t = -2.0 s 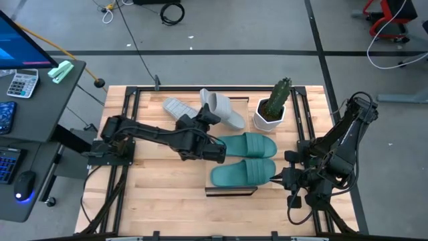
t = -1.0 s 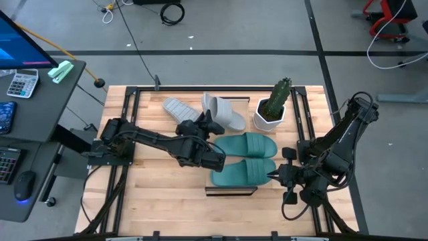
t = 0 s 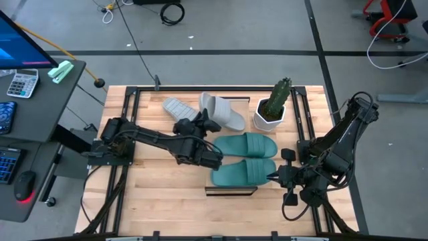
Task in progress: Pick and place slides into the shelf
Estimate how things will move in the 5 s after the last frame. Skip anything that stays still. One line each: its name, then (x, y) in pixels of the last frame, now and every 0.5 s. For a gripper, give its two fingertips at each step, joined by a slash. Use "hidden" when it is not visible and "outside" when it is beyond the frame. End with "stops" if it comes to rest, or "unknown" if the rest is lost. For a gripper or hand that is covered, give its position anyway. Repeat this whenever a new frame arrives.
light gray slide sandal: (222, 112) (222, 115) (222, 117) (221, 119) (222, 120) (222, 122) (222, 124) (222, 126) stops
robot's left gripper: (203, 109)/(205, 108) (203, 114)/(205, 113) (199, 117)/(202, 116) (196, 122)/(201, 121) (197, 125)/(203, 125) (197, 129)/(205, 128) (197, 134)/(207, 134) (198, 136)/(208, 136) (198, 138)/(207, 139) (195, 135)/(204, 135) (213, 145)/(221, 144)
robot's right gripper: (267, 178)/(267, 176) (268, 179)/(267, 178) (268, 179)/(267, 178) (267, 178)/(267, 176) (266, 177)/(266, 175) (266, 177)/(266, 175) (266, 177)/(266, 175) (266, 177)/(266, 175) (266, 177)/(266, 175) (267, 178)/(266, 177) (261, 161)/(261, 159)

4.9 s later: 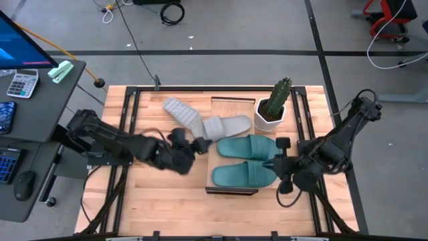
robot's left gripper: (203, 143)/(212, 140) (208, 145)/(218, 143) (211, 150)/(222, 148) (213, 150)/(224, 148) (213, 148)/(224, 148) (213, 147)/(224, 147) (214, 146)/(224, 144) (225, 117)/(233, 115) (226, 92)/(234, 94) (237, 102)/(241, 107) (240, 114)/(242, 121)
robot's right gripper: (263, 166)/(262, 164) (264, 147)/(264, 145) (265, 143)/(265, 142) stops

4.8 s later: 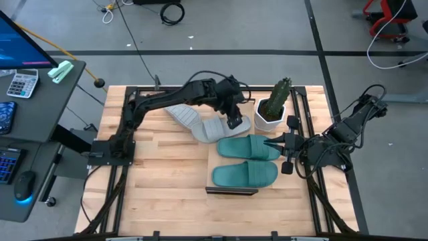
robot's left gripper: (239, 109)/(242, 116) (238, 117)/(240, 124) (238, 114)/(241, 121) (240, 117)/(242, 124) (241, 115)/(243, 123) (240, 111)/(242, 119) (240, 119)/(242, 127) (240, 123)/(243, 129) (240, 123)/(244, 130) (243, 119)/(247, 125) (222, 93)/(227, 99)

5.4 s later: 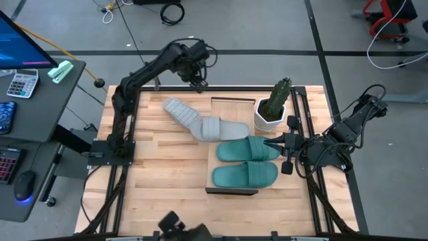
robot's left gripper: (191, 80)/(197, 85) (182, 73)/(188, 76) (173, 73)/(178, 77) (172, 100)/(176, 102) (163, 116)/(166, 118) (173, 120)/(175, 122) (171, 116)/(173, 119) (163, 101)/(166, 101) (160, 114)/(167, 113) (170, 115)/(178, 114) (171, 115)/(174, 111)

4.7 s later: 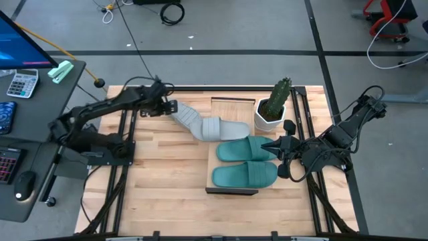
light gray slide sandal: (186, 116) (186, 116) (186, 116) (186, 115) (186, 114) (187, 113) (188, 113) (189, 112) (183, 99) (177, 86) (175, 75)
robot's left gripper: (165, 113)/(172, 112) (167, 113)/(168, 109) (164, 119)/(168, 112) (169, 121)/(172, 112) (171, 117)/(174, 109) (172, 113)/(175, 105) (174, 110)/(177, 103) (179, 106)/(181, 102) (178, 97)/(179, 95) (169, 79)/(170, 77) (166, 64)/(170, 65)

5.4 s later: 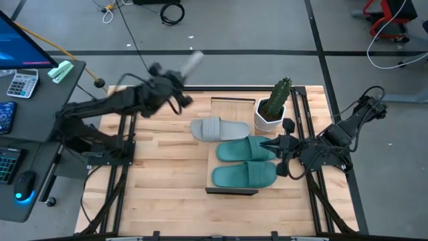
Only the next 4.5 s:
light gray slide sandal: (183, 74) (208, 92) (211, 96) stops
robot's left gripper: (182, 71)/(185, 74) (212, 90)/(213, 94) (217, 94)/(218, 99) (218, 100)/(219, 104) (219, 99)/(220, 103) stops
robot's right gripper: (260, 146)/(260, 144) (256, 141)/(256, 139) (252, 139)/(252, 137) (249, 114)/(253, 101) (240, 111)/(241, 97) (234, 109)/(233, 97) (236, 105)/(234, 94) (238, 103)/(236, 93) (238, 102)/(237, 99) (239, 99)/(238, 96)

